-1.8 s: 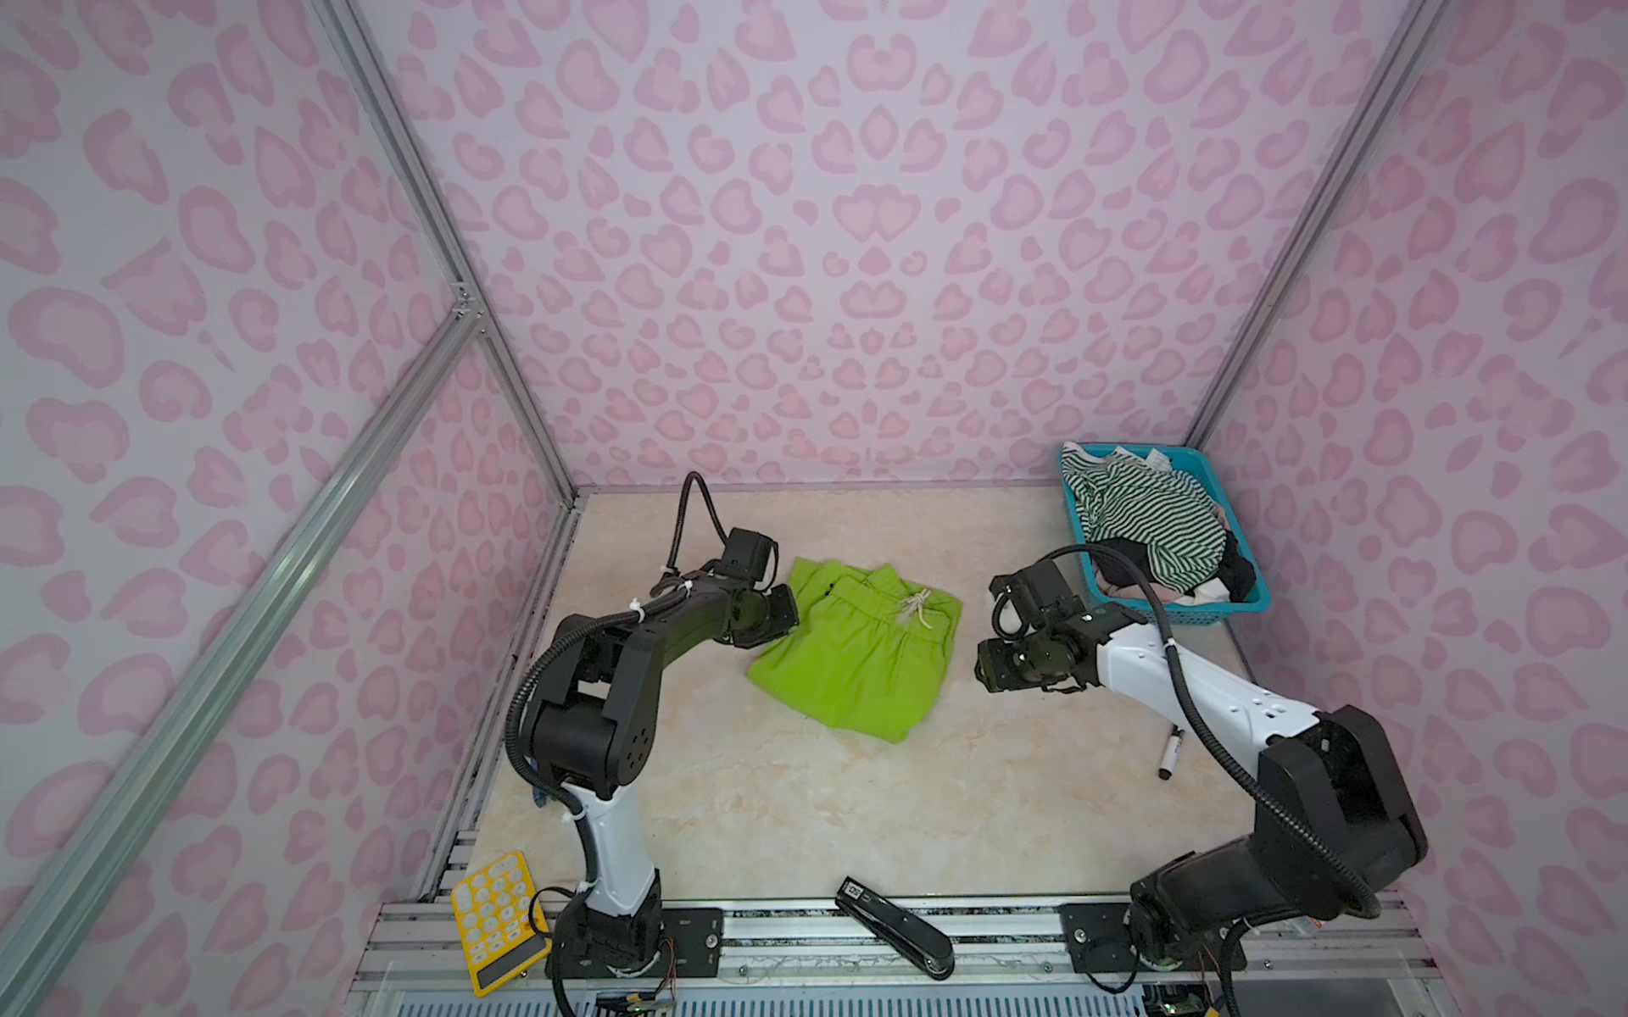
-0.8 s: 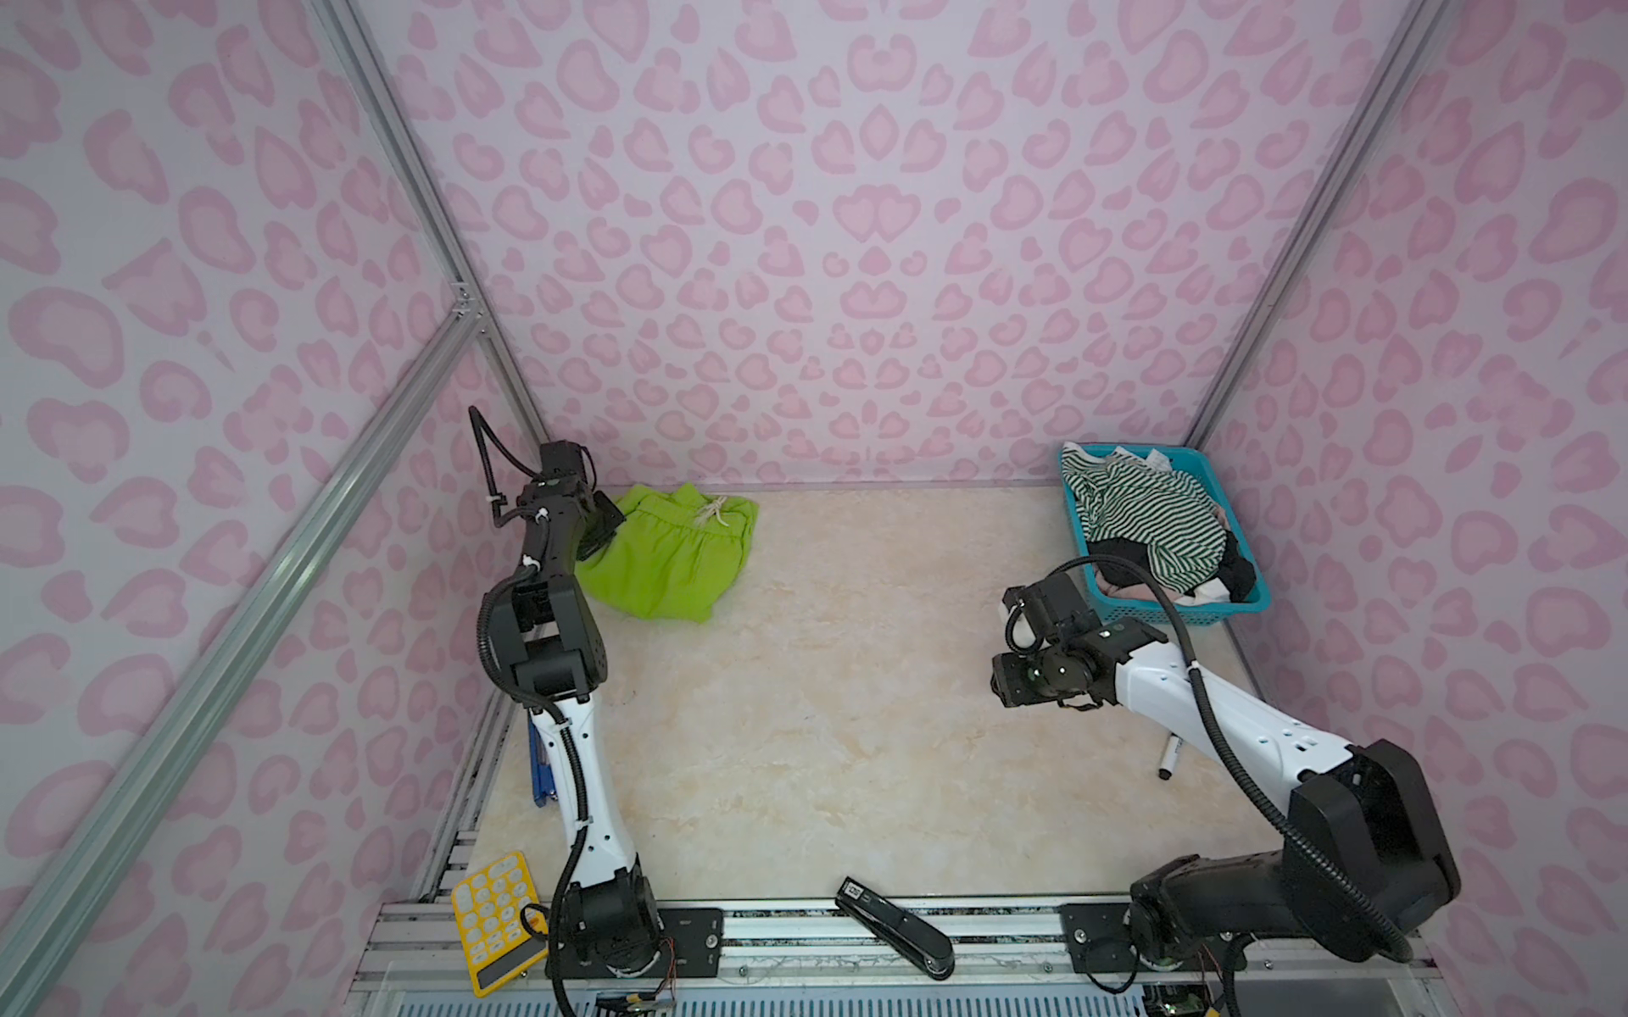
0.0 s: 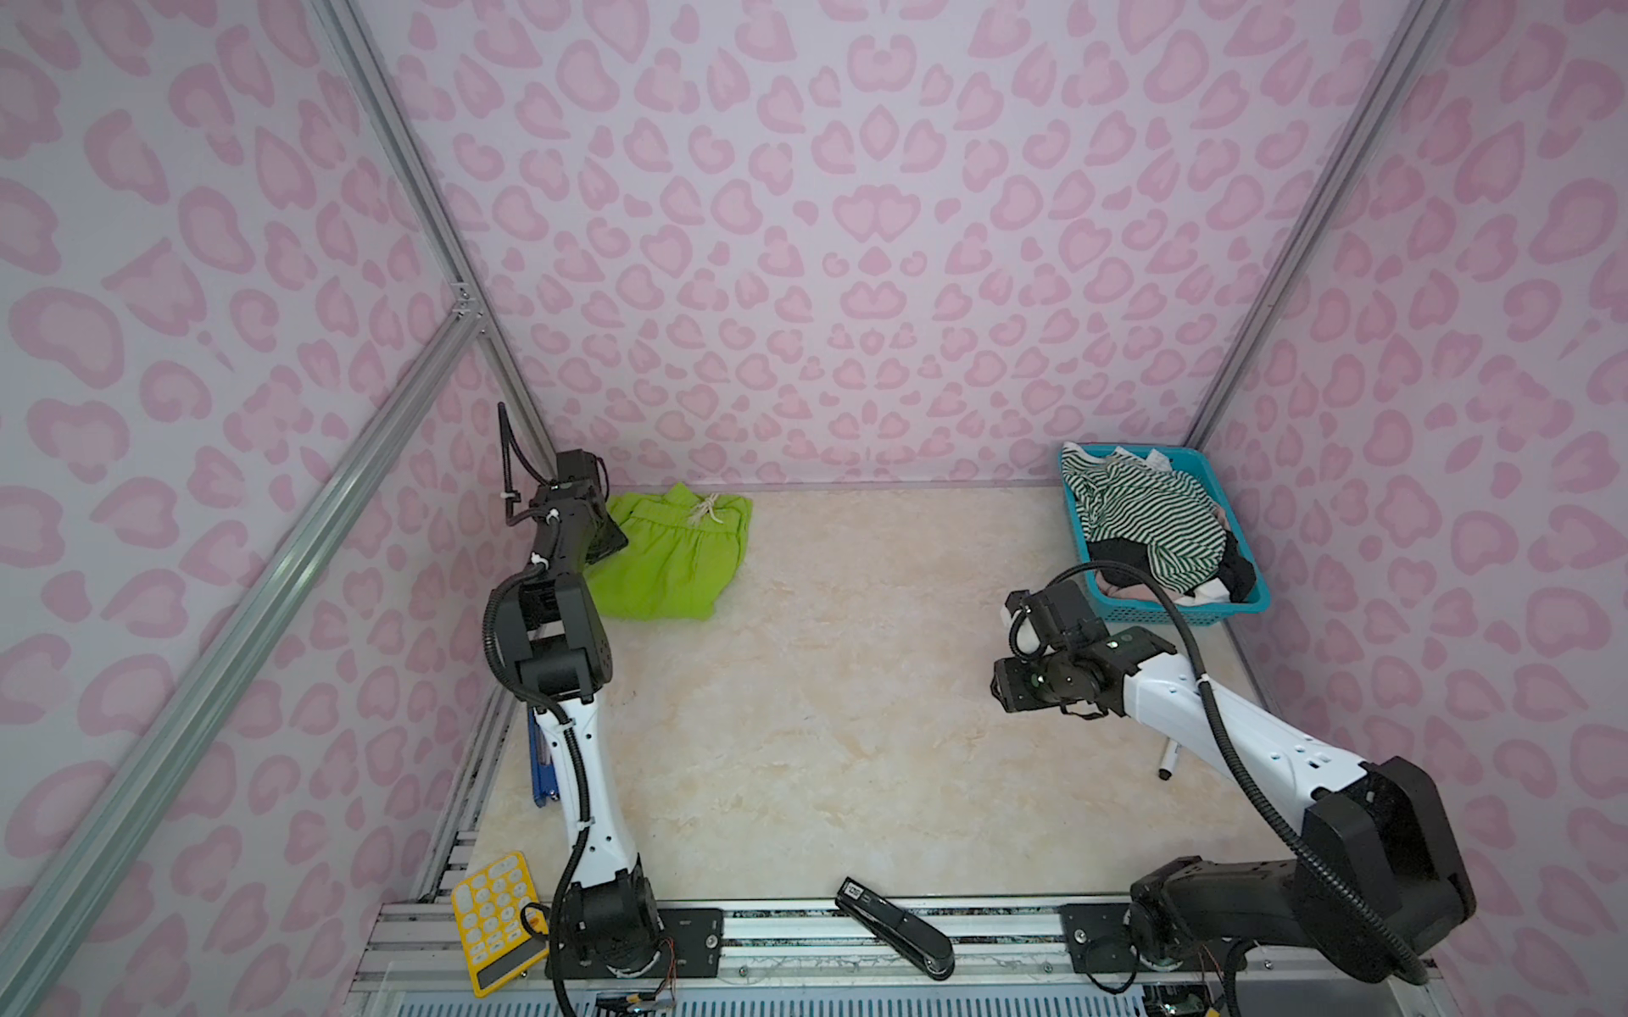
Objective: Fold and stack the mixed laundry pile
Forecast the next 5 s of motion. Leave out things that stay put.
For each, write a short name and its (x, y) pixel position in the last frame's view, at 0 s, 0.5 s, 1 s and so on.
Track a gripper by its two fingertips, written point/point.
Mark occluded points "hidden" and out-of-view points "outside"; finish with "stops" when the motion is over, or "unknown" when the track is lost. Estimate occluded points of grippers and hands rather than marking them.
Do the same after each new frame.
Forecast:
green and white striped tank top: (1147, 514) (1147, 514) (1147, 514) (1146, 510) (1145, 507) (1123, 503) (1071, 536) (949, 676) stops
robot's left gripper: (569, 566)/(603, 547) (568, 591)/(604, 573) (554, 548)/(594, 527) (660, 578)/(704, 564) (762, 654)/(805, 650) (763, 680)/(803, 675) (751, 645)/(795, 638) (721, 672)/(767, 664) (806, 698)/(847, 699) (876, 708)/(911, 709) (866, 681)/(903, 680)
robot's right gripper: (993, 689)/(1023, 684) (994, 685)/(1025, 680) (1011, 663)/(1043, 660) (1117, 582)/(1154, 591) (1161, 573)/(1193, 585) (1186, 540)/(1187, 540) (1021, 444)/(1022, 443) (950, 641)/(974, 635) (984, 668)/(1015, 662) (982, 696)/(1006, 691) (996, 690)/(998, 690)

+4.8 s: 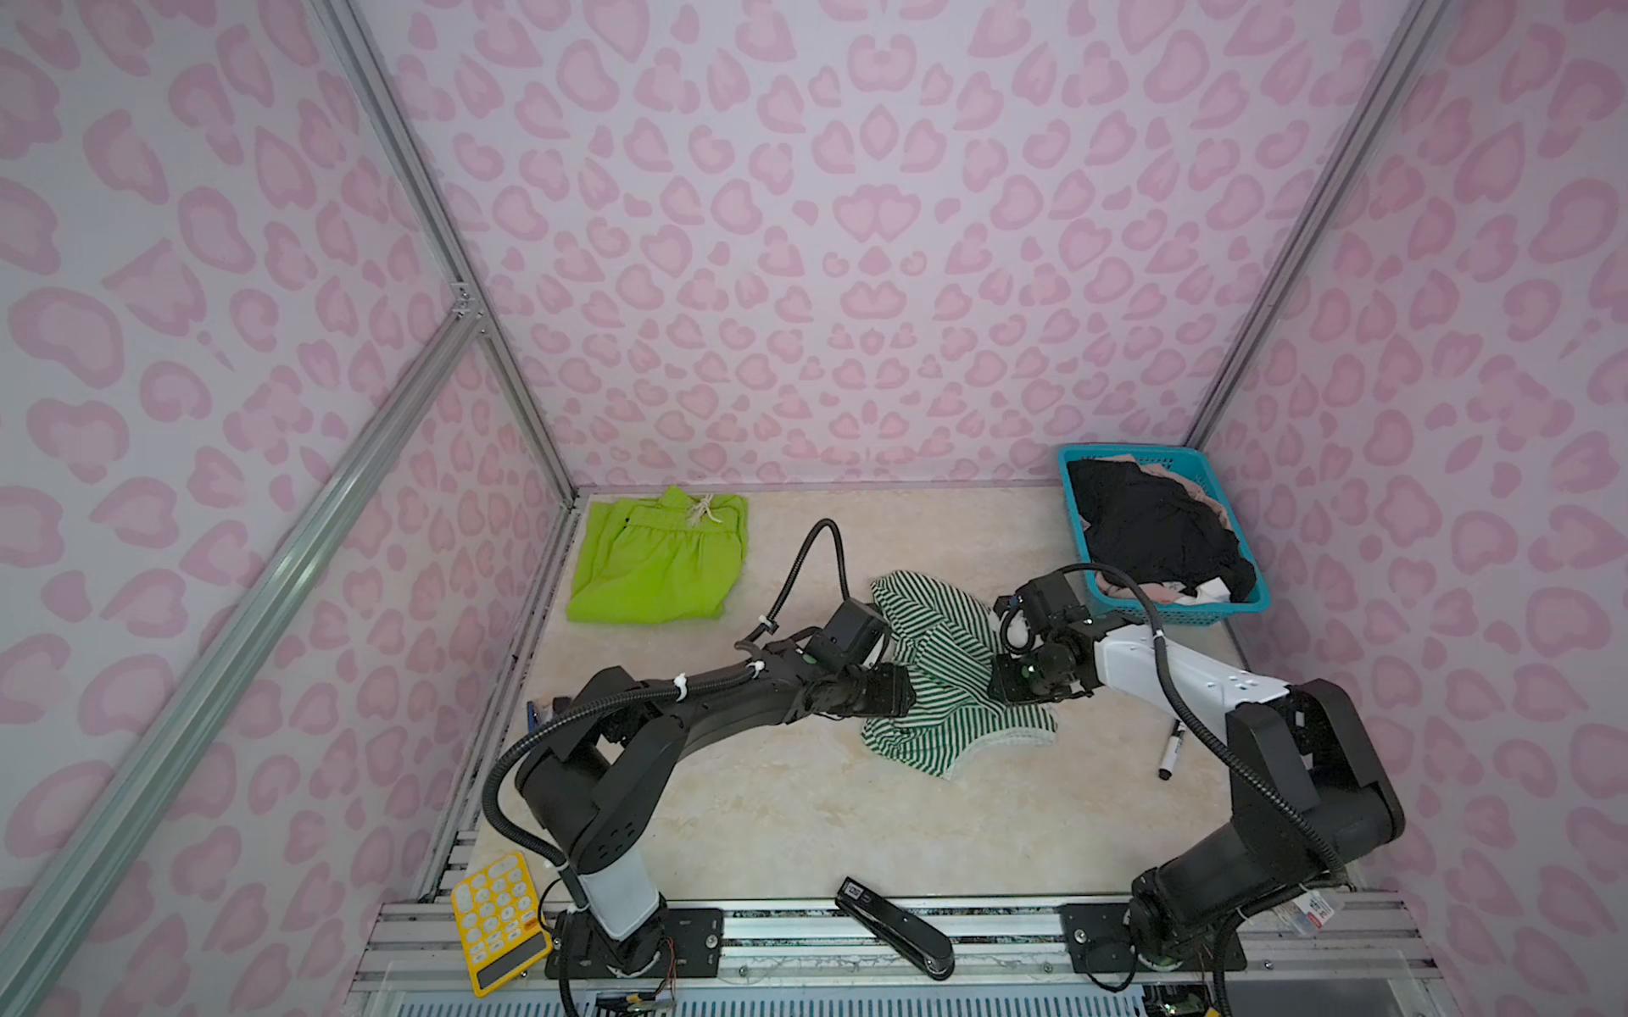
green and white striped tank top: (949, 676) (953, 675) (957, 674) (967, 653) (979, 618) (967, 653) (901, 642) (844, 630) (902, 643) (936, 669) (936, 669)
robot's left gripper: (880, 698)/(914, 698) (895, 709)/(923, 709) (888, 712)/(917, 712) (919, 652)/(919, 652) (857, 538)/(857, 538) (844, 566)/(845, 566) (789, 547)/(789, 547) (760, 475)/(760, 475) (871, 467)/(890, 464) (778, 622)/(813, 617) (810, 719)/(848, 712)
robot's right gripper: (990, 693)/(1003, 691) (998, 686)/(998, 686) (1012, 678)/(1013, 678) (1026, 622)/(1026, 622) (1090, 534)/(1091, 534) (1064, 549)/(1064, 549) (1003, 536)/(1004, 536) (964, 606)/(965, 606) (1044, 603)/(1045, 603) (1030, 641)/(1073, 639) (1009, 698)/(1038, 699)

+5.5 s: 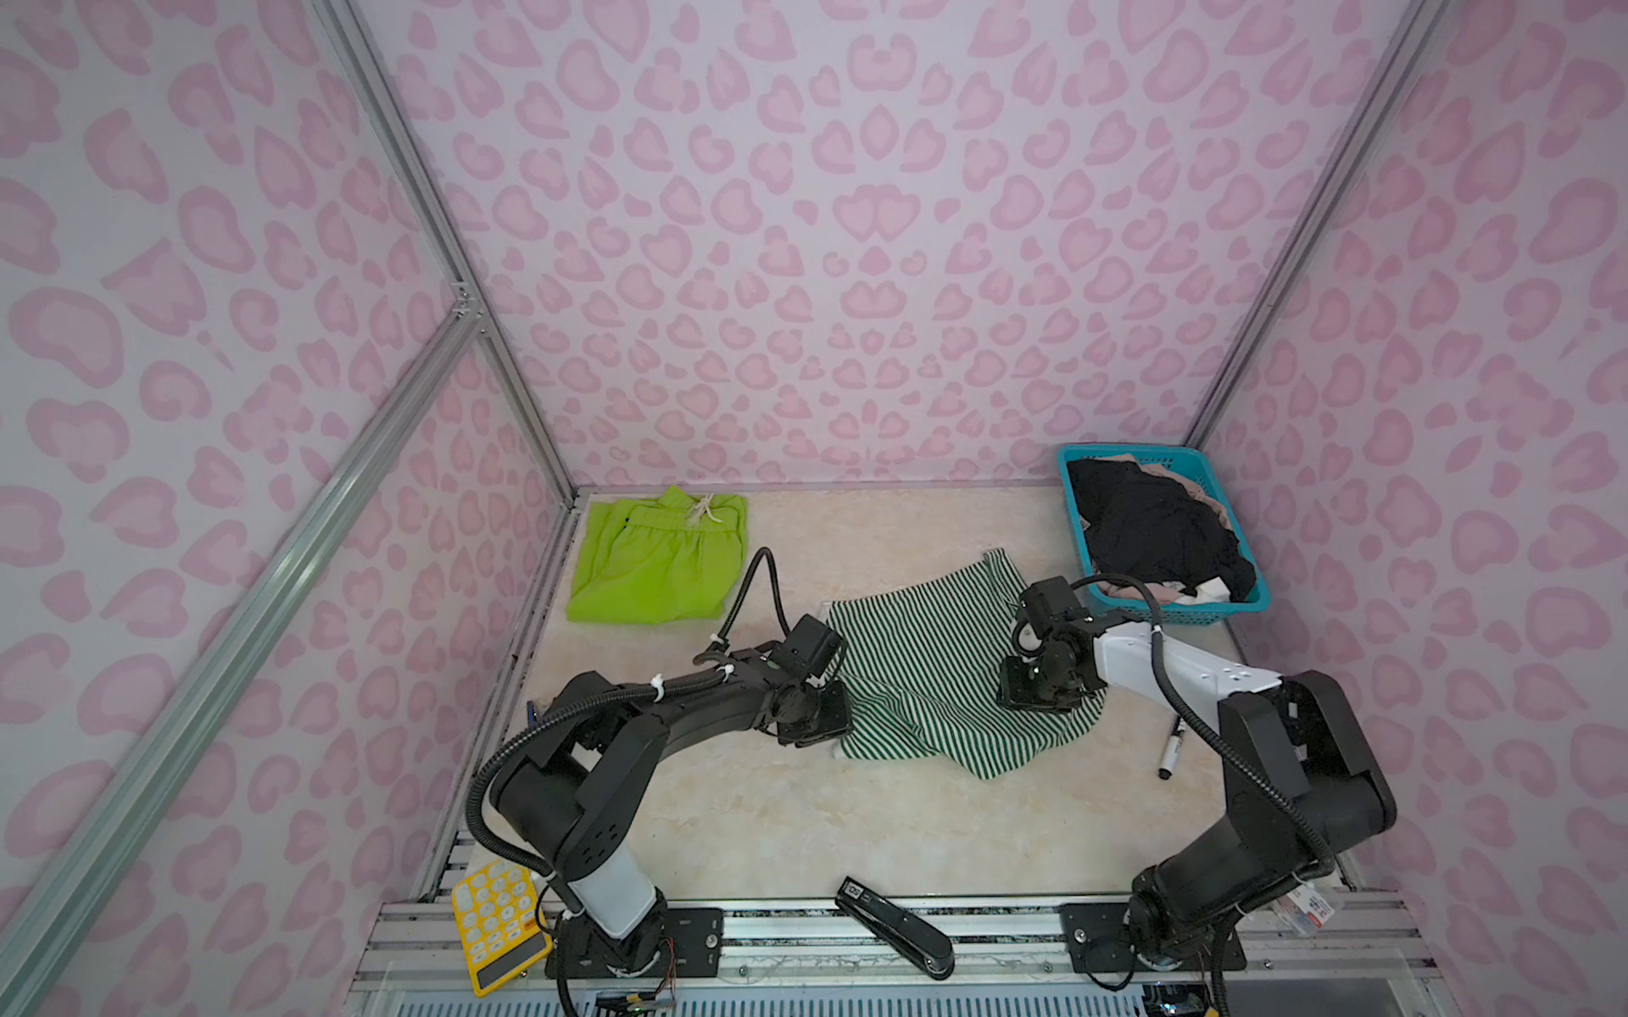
green and white striped tank top: (936, 669) (921, 661) (906, 653) (890, 646) (894, 636) (896, 624) (892, 648) stops
robot's left gripper: (830, 734)/(851, 729) (782, 662)/(782, 662) (718, 633)/(749, 619) (733, 711)/(770, 695) (758, 651)/(773, 644) (753, 594)/(753, 593) (731, 654)/(763, 641) (786, 724)/(815, 716) (793, 733)/(823, 722) (820, 733)/(825, 730) (805, 737)/(807, 737)
robot's right gripper: (999, 702)/(1026, 703) (988, 693)/(1014, 695) (1005, 648)/(1038, 648) (1031, 708)/(1070, 715) (1020, 675)/(1021, 675) (1053, 623)/(1054, 623) (1039, 671)/(1064, 678) (1048, 699)/(1074, 706) (1051, 712)/(1075, 719) (1051, 704)/(1063, 707) (1071, 694)/(1072, 694)

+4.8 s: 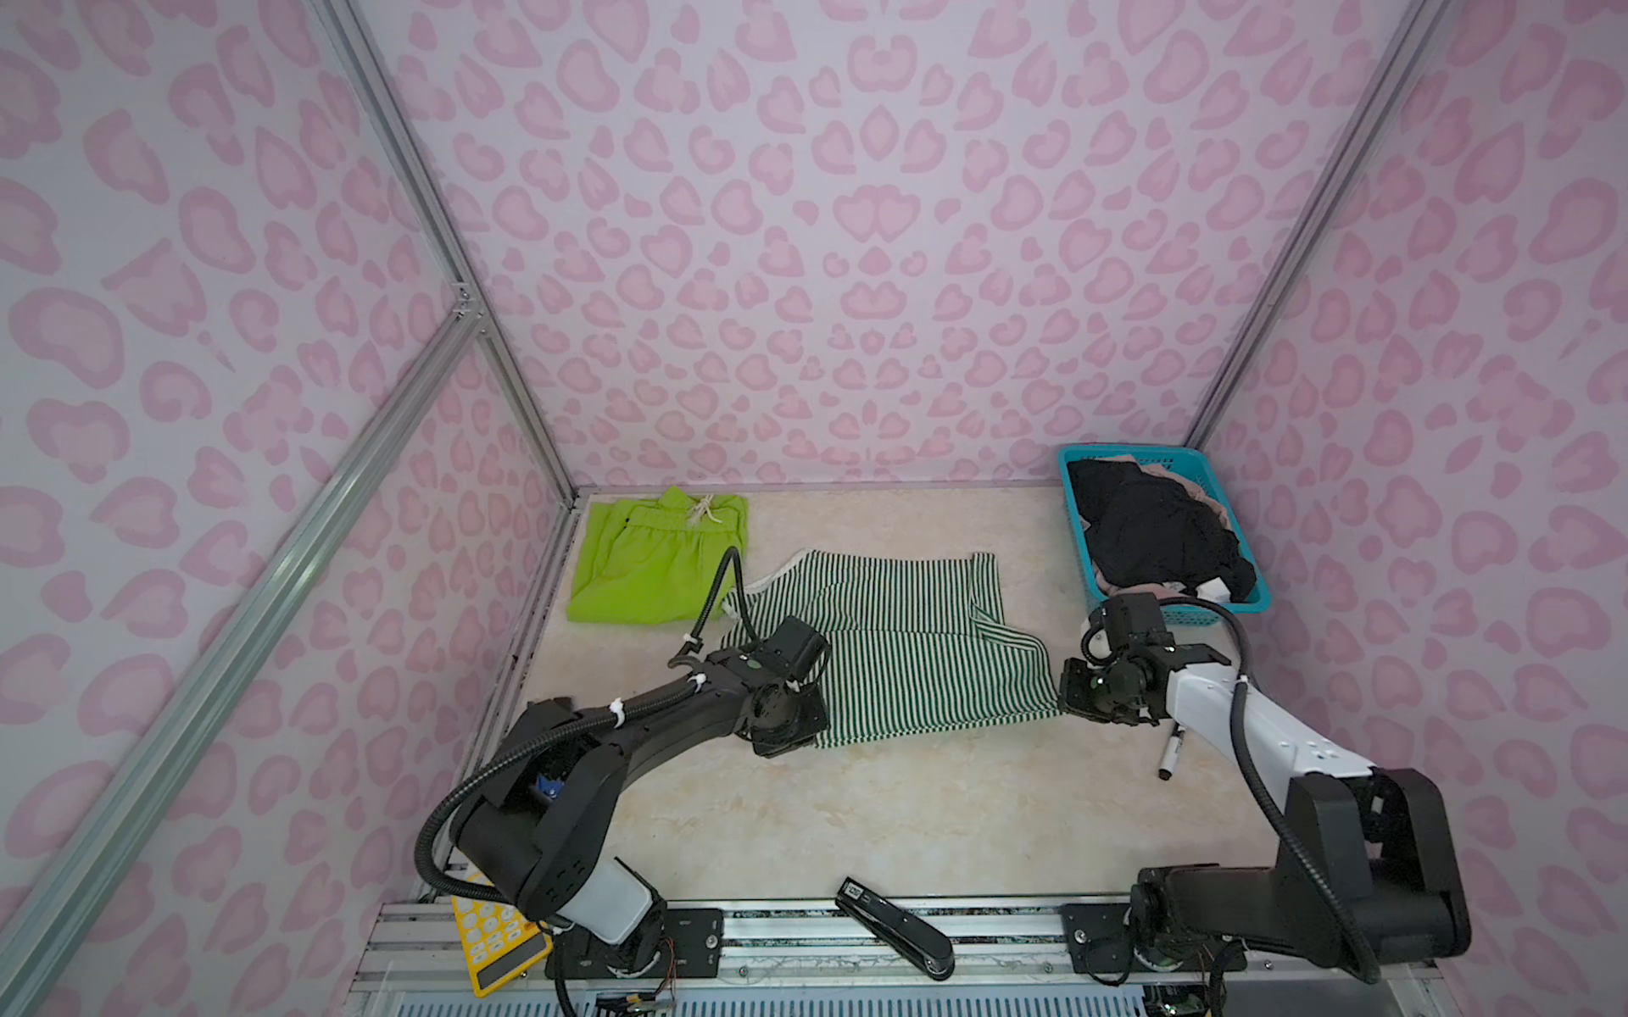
green and white striped tank top: (895, 648) (893, 671) (895, 699) (895, 699) (897, 697) (898, 697) (911, 677) (923, 662) stops
robot's left gripper: (810, 736)/(811, 735) (798, 772)/(800, 771) (789, 687)/(818, 677) (775, 648)/(792, 641) (769, 646)/(781, 639) (774, 642)/(786, 635) (781, 642)/(793, 636) (807, 612)/(828, 601) (731, 658)/(762, 645) (752, 674)/(772, 665) (748, 649)/(762, 643)
robot's right gripper: (1063, 701)/(1064, 701) (1066, 716)/(1073, 717) (992, 626)/(1018, 628) (974, 598)/(994, 599) (1041, 579)/(1043, 579) (1005, 619)/(1023, 618) (1030, 660)/(1042, 660) (1044, 592)/(1061, 591) (994, 679)/(1012, 675) (991, 692)/(1009, 690) (992, 698)/(1009, 697)

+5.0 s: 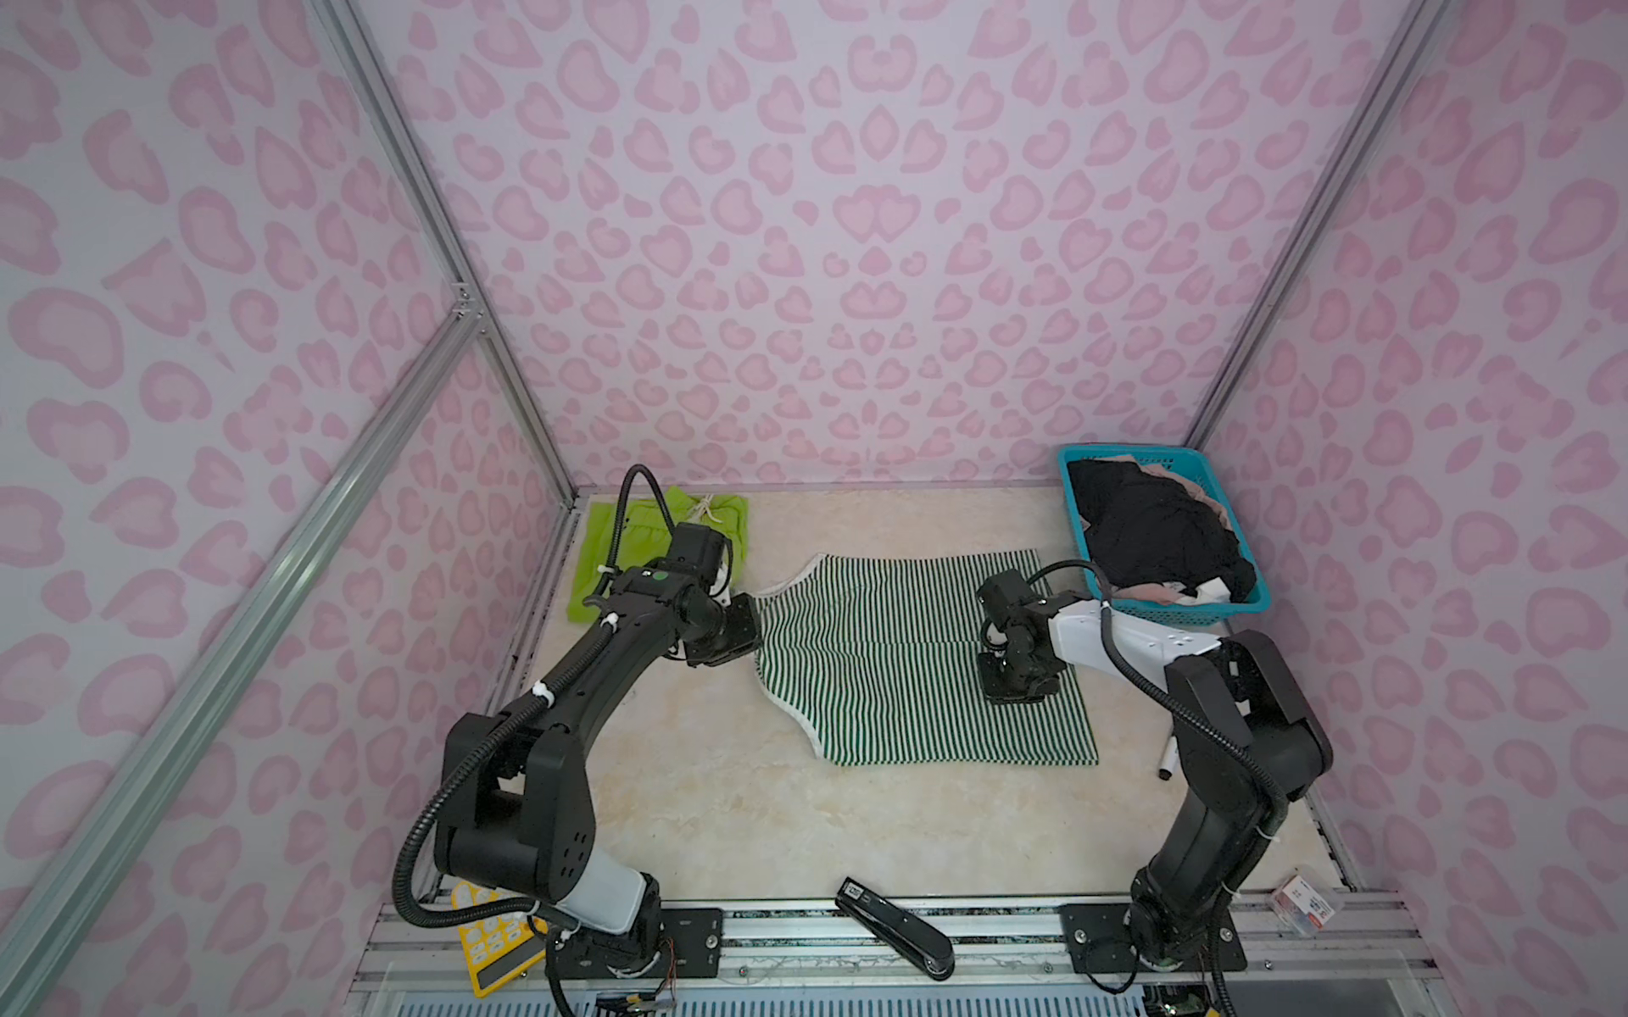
robot's left gripper: (748, 649)/(762, 643) (708, 712)/(736, 702) (726, 716)/(745, 707) (724, 739)/(725, 739) (695, 752)/(720, 737) (763, 783)/(795, 772) (780, 792)/(815, 778) (792, 796)/(824, 781) (808, 789)/(810, 788) (810, 754)/(812, 753) (816, 686)/(818, 686)
robot's right gripper: (992, 698)/(1009, 697) (993, 698)/(1010, 697) (994, 697)/(1011, 695) (998, 698)/(1015, 697) (1035, 701)/(1060, 699) (1074, 753)/(1107, 759) (1066, 774)/(1092, 781) (1066, 774)/(1086, 780) (1080, 768)/(1081, 768) (1094, 729)/(1095, 729) (1072, 688)/(1072, 688)

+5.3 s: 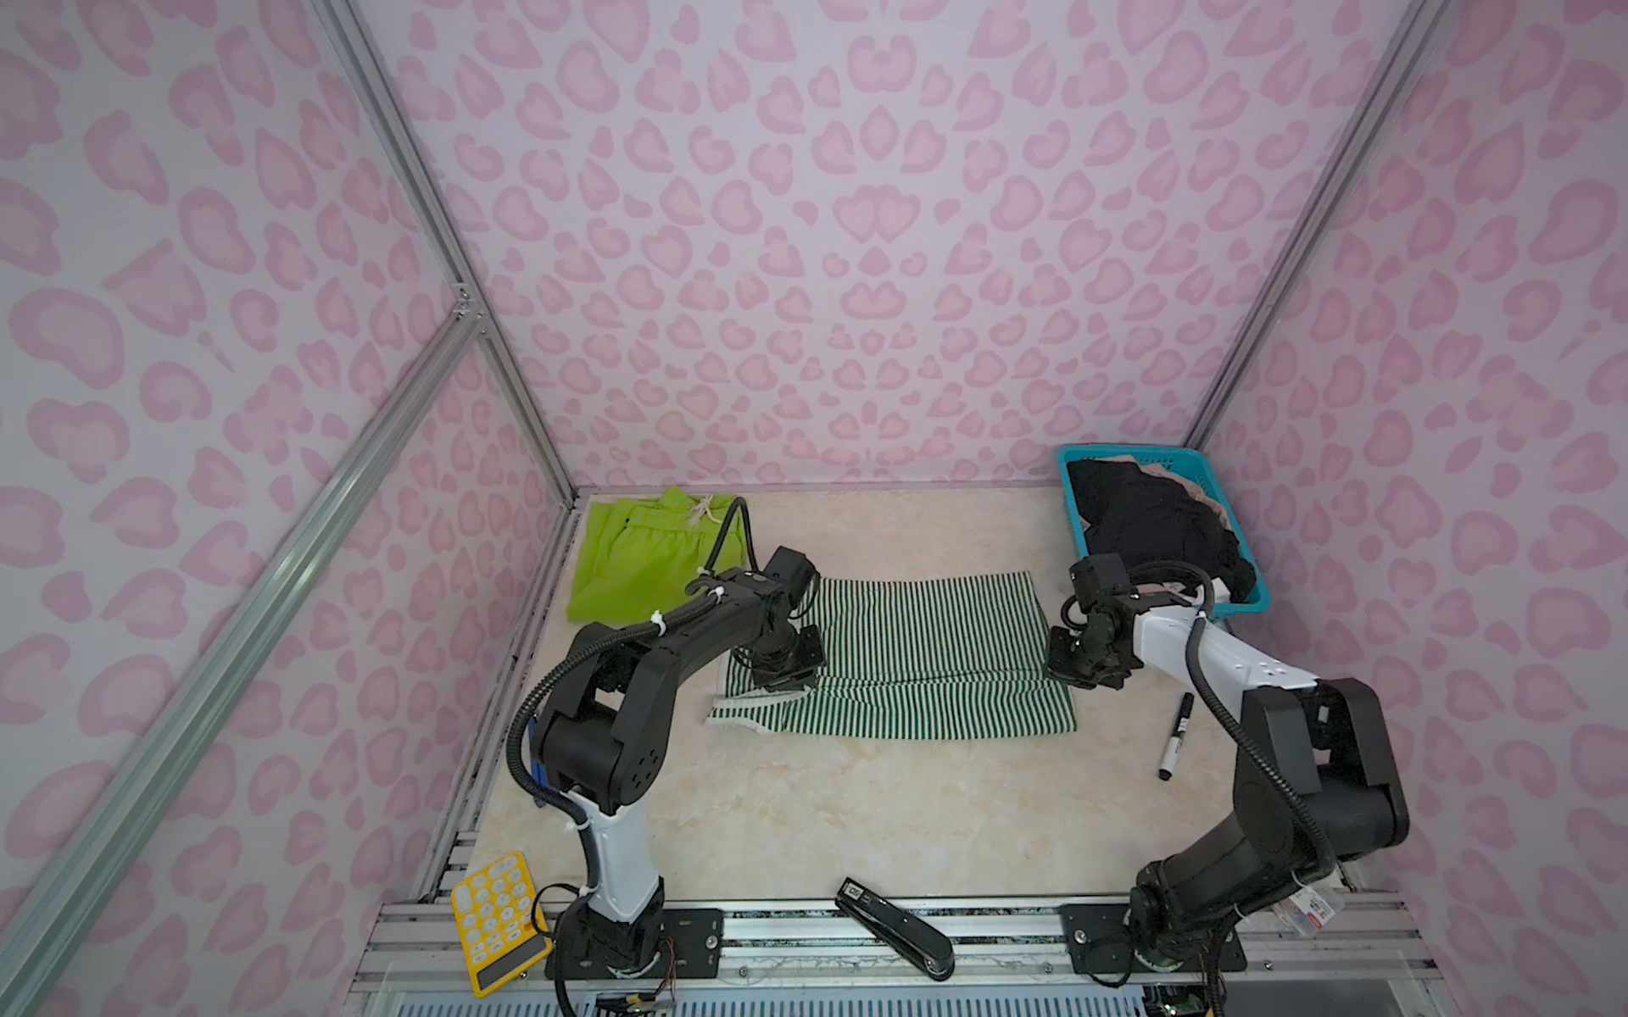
robot's left gripper: (806, 685)/(814, 683) (748, 666)/(778, 655) (697, 718)/(733, 702) (727, 712)/(729, 711) (712, 712)/(717, 710) (728, 721)/(755, 709) (734, 708)/(735, 708) (712, 723)/(717, 721) (707, 704)/(739, 692) (794, 699)/(824, 698) (822, 704)/(822, 704)
robot's right gripper: (1060, 674)/(1060, 675) (1055, 646)/(1084, 652) (1056, 703)/(1088, 710) (1054, 706)/(1070, 710) (1082, 703)/(1082, 703) (1078, 709)/(1079, 709) (1077, 712)/(1078, 712) (1078, 708)/(1079, 708) (1075, 693)/(1094, 696) (1067, 685)/(1086, 688) (1072, 683)/(1072, 683)

